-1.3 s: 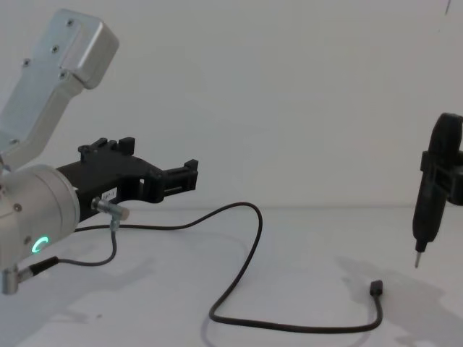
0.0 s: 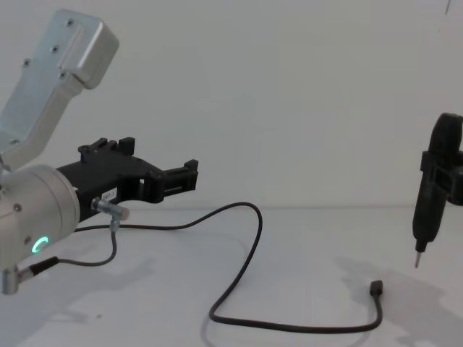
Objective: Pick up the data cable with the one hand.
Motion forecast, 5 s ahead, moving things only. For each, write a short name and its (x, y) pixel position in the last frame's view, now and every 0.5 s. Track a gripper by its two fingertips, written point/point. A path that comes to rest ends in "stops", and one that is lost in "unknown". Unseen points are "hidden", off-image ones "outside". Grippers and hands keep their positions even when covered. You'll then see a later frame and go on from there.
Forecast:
black data cable: (243, 269) (243, 269) (243, 269) (243, 269) (243, 269) (243, 269) (243, 269) (241, 266) (236, 261) (234, 259) (232, 254)
black voltage tester pen: (435, 184) (435, 184) (435, 184) (435, 184) (435, 184) (435, 184) (435, 184) (435, 184) (435, 184) (437, 173) (440, 145)
left gripper: (192, 173)/(129, 146) (208, 177)/(148, 147) (239, 189)/(182, 155) (272, 219)/(222, 179) (292, 262)/(245, 213) (312, 304)/(268, 248) (329, 339)/(289, 279) (328, 335)/(301, 294) (319, 325)/(308, 304) (313, 320)/(310, 308) (306, 308)/(302, 296)
right gripper: (437, 174)/(426, 161) (437, 174)/(426, 161) (437, 174)/(426, 161) (437, 174)/(426, 161) (437, 174)/(426, 161) (437, 174)/(426, 161) (437, 174)/(426, 161) (437, 174)/(426, 161) (437, 174)/(426, 161) (440, 162)/(429, 150) (443, 127)/(434, 120)

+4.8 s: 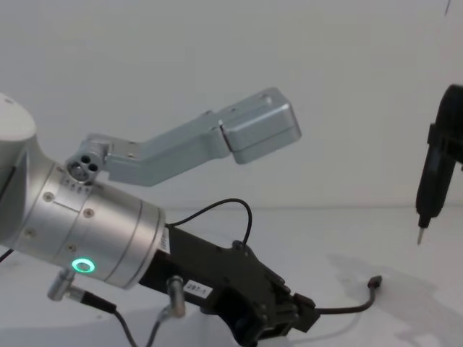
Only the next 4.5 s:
black data cable: (234, 260) (228, 247) (221, 232) (218, 227) (217, 225) stops
black voltage tester pen: (440, 158) (439, 126) (433, 102) (426, 101) (419, 106) (412, 111) (413, 116) stops
left gripper: (313, 320)/(310, 308) (294, 290)/(292, 278) (292, 260)/(291, 249) (294, 251)/(293, 240) (296, 248)/(294, 236) (297, 244)/(296, 231) stops
right gripper: (443, 143)/(433, 134) (443, 104)/(436, 99) (438, 77)/(432, 75) (429, 77)/(424, 75) (421, 83)/(416, 81) (413, 88)/(408, 87) (413, 93)/(408, 92) stops

